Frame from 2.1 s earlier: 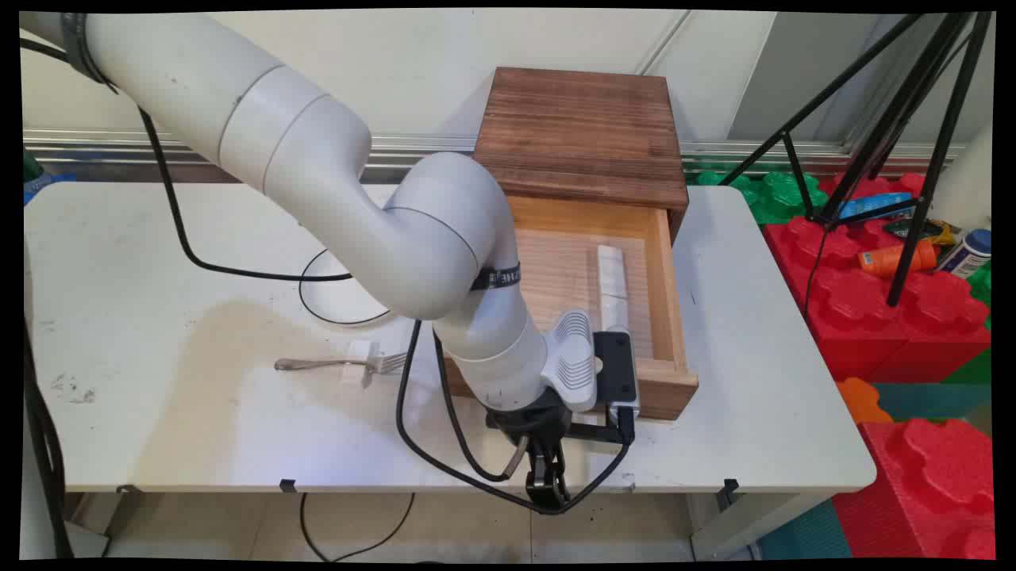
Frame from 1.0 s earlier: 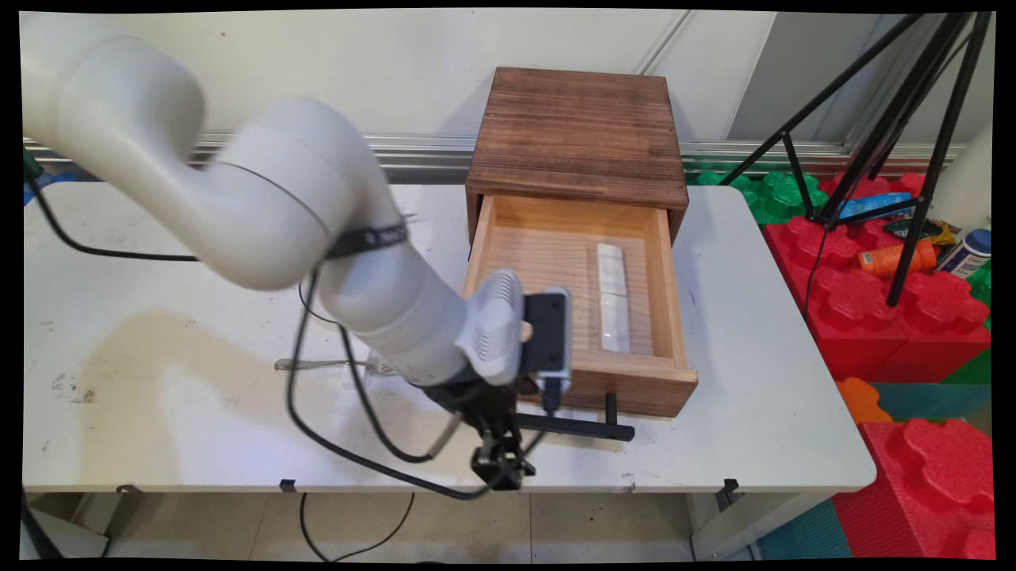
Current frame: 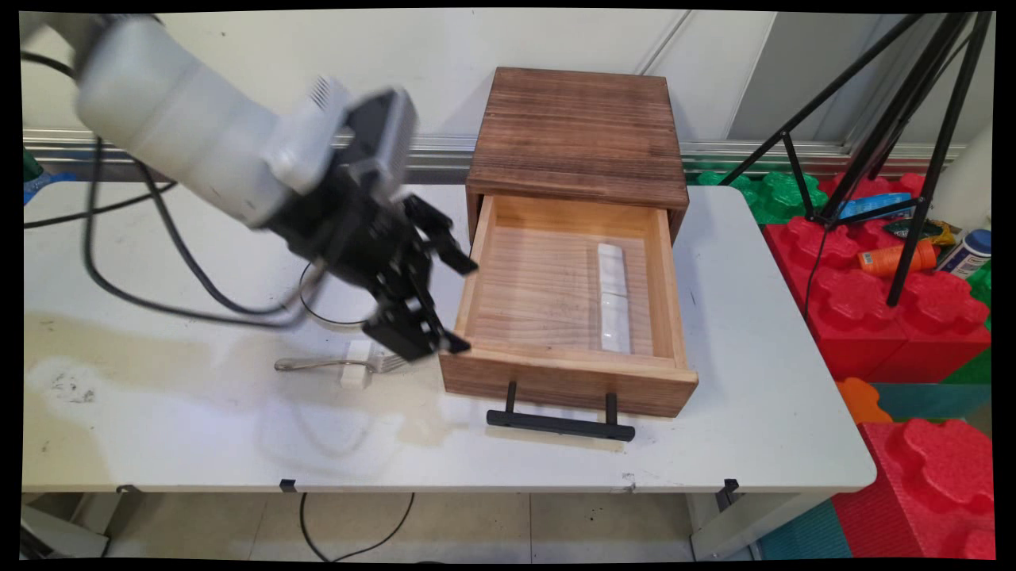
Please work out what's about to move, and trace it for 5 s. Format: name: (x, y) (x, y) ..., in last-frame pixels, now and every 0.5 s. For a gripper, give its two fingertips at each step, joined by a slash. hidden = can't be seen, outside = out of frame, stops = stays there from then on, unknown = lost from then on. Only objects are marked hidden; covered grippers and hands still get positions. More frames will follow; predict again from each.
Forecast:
black robot gripper: (463, 347)/(473, 268) (429, 293)/(434, 219) (394, 238)/(395, 170) (388, 220)/(382, 158) (382, 202)/(368, 146) (377, 189)/(359, 138) (375, 186)/(358, 139) (373, 183)/(358, 139) (368, 189)/(355, 149) (359, 207)/(349, 172) (351, 221)/(345, 190)

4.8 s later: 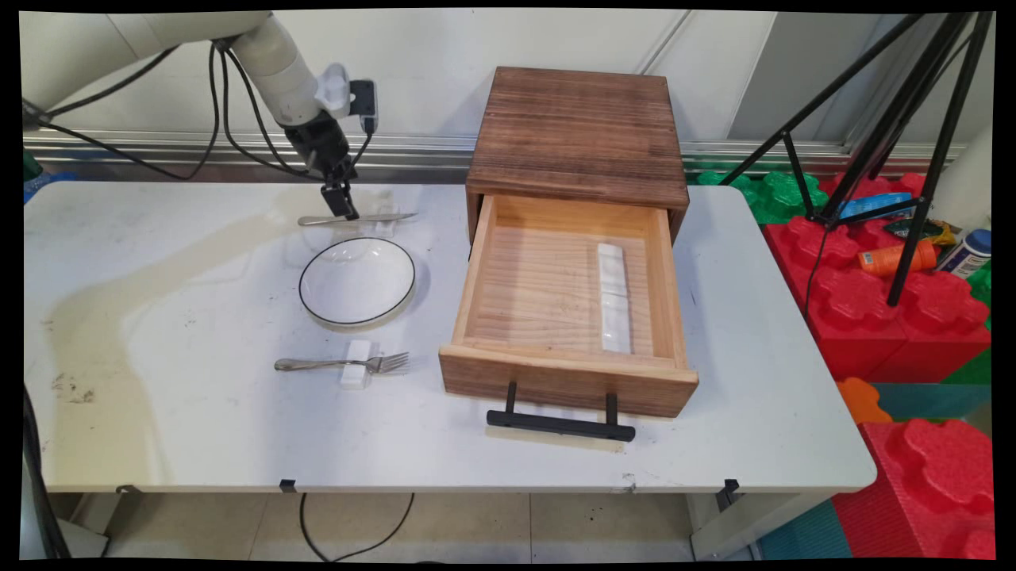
silver table knife: (357, 219) (357, 219) (358, 217) (355, 212) (345, 205) (331, 182) (351, 148) (391, 133) (444, 138) (492, 155) (535, 175)
black robot gripper: (352, 217)/(345, 186) (349, 226)/(345, 196) (357, 223)/(353, 204) (363, 217)/(362, 209) (357, 210)/(355, 202) (346, 187)/(342, 179) (364, 153)/(360, 145) (403, 140)/(399, 131) (457, 145)/(452, 135) (504, 162)/(500, 152) (546, 183)/(541, 174)

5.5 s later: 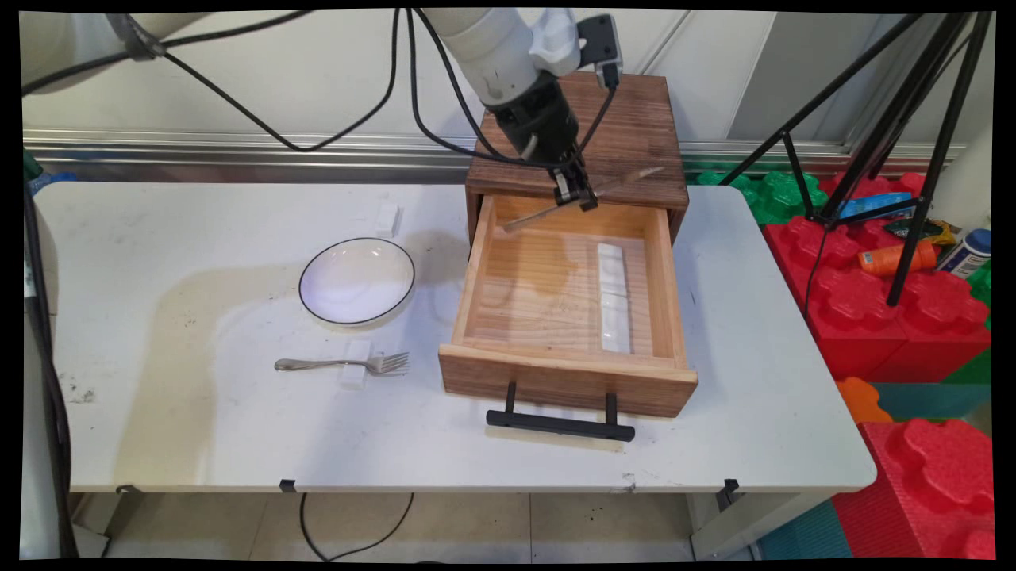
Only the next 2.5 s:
silver table knife: (581, 197) (588, 216) (577, 235) (573, 248) (569, 258) (565, 266)
black robot gripper: (591, 206)/(586, 197) (596, 223)/(592, 215) (592, 240)/(588, 232) (587, 253)/(583, 245) (584, 262)/(581, 254) (582, 271)/(580, 263)

